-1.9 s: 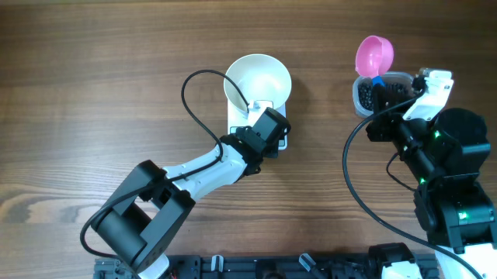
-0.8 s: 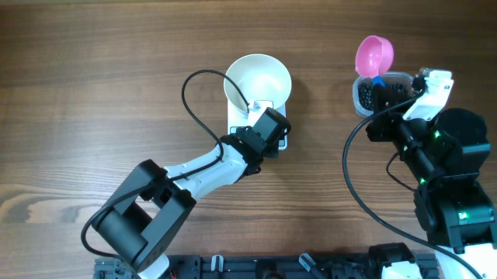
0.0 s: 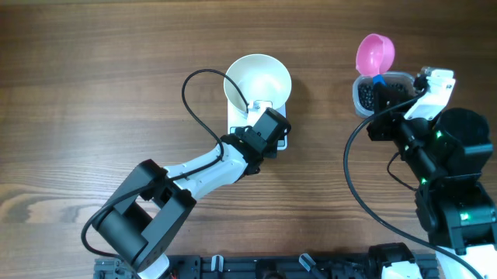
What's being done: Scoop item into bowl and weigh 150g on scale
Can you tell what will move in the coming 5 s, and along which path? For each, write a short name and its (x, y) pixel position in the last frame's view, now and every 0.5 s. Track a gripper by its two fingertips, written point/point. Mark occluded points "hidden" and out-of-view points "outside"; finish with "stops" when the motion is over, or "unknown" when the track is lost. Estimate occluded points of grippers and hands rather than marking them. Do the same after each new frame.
robot's left gripper: (262, 135)/(262, 135) (258, 137)/(258, 137) (263, 128)/(263, 128) (269, 139)/(269, 139) (264, 134)/(264, 134) (264, 133)/(264, 133) (264, 132)/(264, 132) (261, 138)/(265, 138) (201, 122)/(243, 122) (172, 126)/(215, 125) (173, 110)/(216, 136)

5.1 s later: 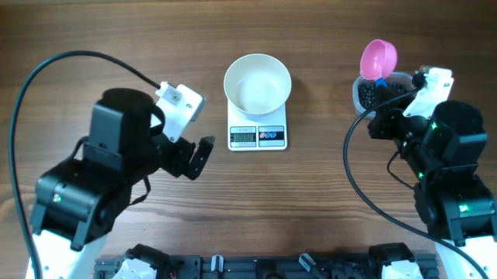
pink scoop with blue handle: (379, 67) (374, 70) (365, 77) (362, 81) (365, 78) (366, 68) (366, 72) (366, 76) (366, 78) (365, 81) (365, 82)
robot's left gripper: (171, 111)/(213, 139) (172, 125)/(211, 156) (173, 124)/(211, 156) (173, 125)/(211, 156) (173, 125)/(211, 156) (173, 123)/(212, 154) (175, 128)/(210, 162) (174, 126)/(207, 163) (174, 126)/(207, 163) (176, 121)/(207, 154) (175, 122)/(206, 154)
robot's right gripper: (379, 88)/(380, 88) (378, 88)/(379, 88) (361, 94)/(362, 94) (363, 95)/(364, 95) (366, 91)/(367, 91) (367, 85)/(368, 85) (366, 88)/(367, 89) (368, 92)/(368, 92) (367, 93)/(368, 93) (367, 96)/(368, 96) (367, 97)/(368, 97)

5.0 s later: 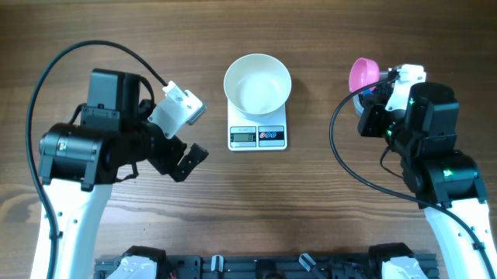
pink scoop with blue handle: (365, 82) (366, 84) (377, 89) (400, 82) hidden hidden hidden hidden hidden hidden hidden
robot's right gripper: (367, 97)/(368, 97) (367, 97)/(368, 97) (380, 108)/(381, 109) (405, 100)/(407, 100) (396, 98)/(398, 98) (390, 92)/(391, 91) (390, 91)/(391, 91) (399, 89)/(400, 88) (398, 98)/(399, 98) (394, 99)/(395, 99) (387, 100)/(388, 100)

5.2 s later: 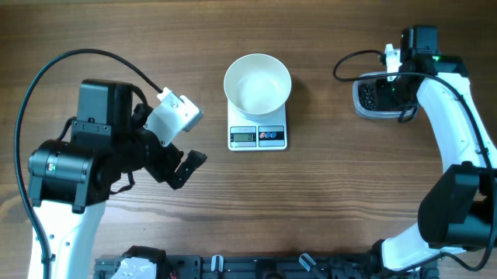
robot's right gripper: (388, 100)/(389, 100) (390, 105)/(391, 105) (390, 106)/(391, 106) (388, 105)/(389, 105) (389, 107)/(389, 107) (387, 106)/(388, 106) (386, 110)/(386, 110) stops

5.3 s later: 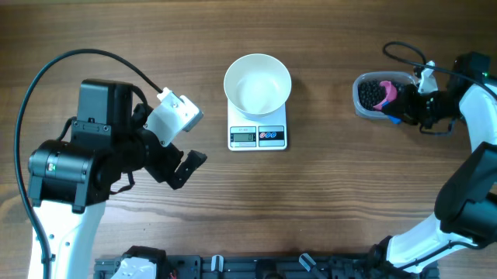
pink scoop with blue handle: (387, 99) (386, 98) (385, 98) (386, 97) (389, 96) (392, 96) (389, 96) (384, 95) (358, 84) (332, 73) (287, 76)
robot's right gripper: (383, 110)/(384, 110) (383, 108)/(383, 109) (382, 105)/(383, 106) (383, 106)/(384, 107) (387, 107)/(387, 107) (395, 107)/(396, 107) (391, 111)/(391, 111) (388, 108)/(388, 109) (372, 105)/(372, 106) (340, 89)/(341, 90) (296, 93)/(297, 93)

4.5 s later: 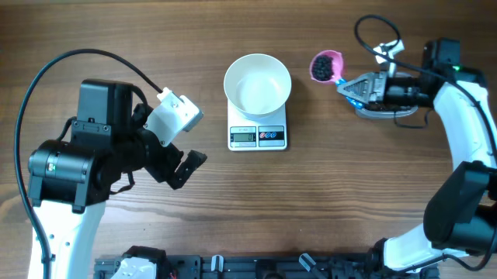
pink scoop with blue handle: (332, 73) (287, 76) (278, 75) (274, 73) (277, 73) (272, 75) stops
robot's right gripper: (340, 89)/(341, 90) (296, 93)/(297, 93) (287, 91)/(288, 91) (284, 89)/(285, 89) (287, 89)/(288, 88) (283, 91)/(284, 90) (285, 90)/(285, 90) (287, 90)/(287, 89) stops

